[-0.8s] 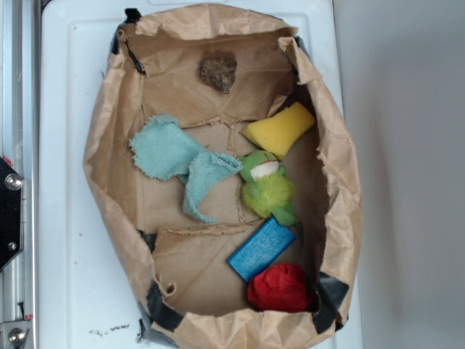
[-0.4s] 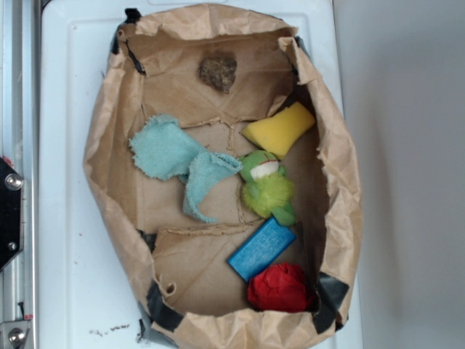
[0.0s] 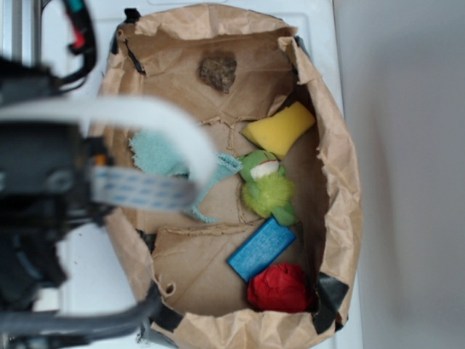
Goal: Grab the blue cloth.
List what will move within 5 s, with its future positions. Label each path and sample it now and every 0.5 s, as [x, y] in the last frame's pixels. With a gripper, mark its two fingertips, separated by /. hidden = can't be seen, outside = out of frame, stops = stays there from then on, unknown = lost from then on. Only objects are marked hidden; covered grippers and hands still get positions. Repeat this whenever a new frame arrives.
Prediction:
light blue cloth: [183, 161] [183, 161] [183, 161] [183, 161] [183, 161] [183, 161] [183, 161] [183, 164] hidden hidden [182, 171]
robot's right gripper: [76, 153]/[72, 262] [195, 111]/[199, 199] [201, 124]/[206, 203] [201, 124]/[206, 204] [194, 140]/[193, 212] [229, 145]/[228, 210] [242, 142]/[240, 204] [225, 145]/[222, 205] [195, 158]/[190, 208] [200, 174]/[198, 194] [214, 168]/[213, 187]

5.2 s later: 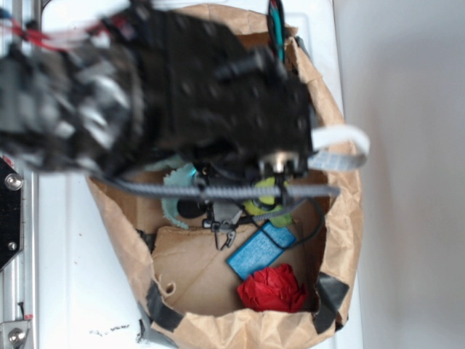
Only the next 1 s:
light blue cloth: [182, 171] [178, 158] [179, 161]
robot's right gripper: [223, 157]/[223, 177] [224, 135]/[225, 158] [231, 146]/[233, 172]

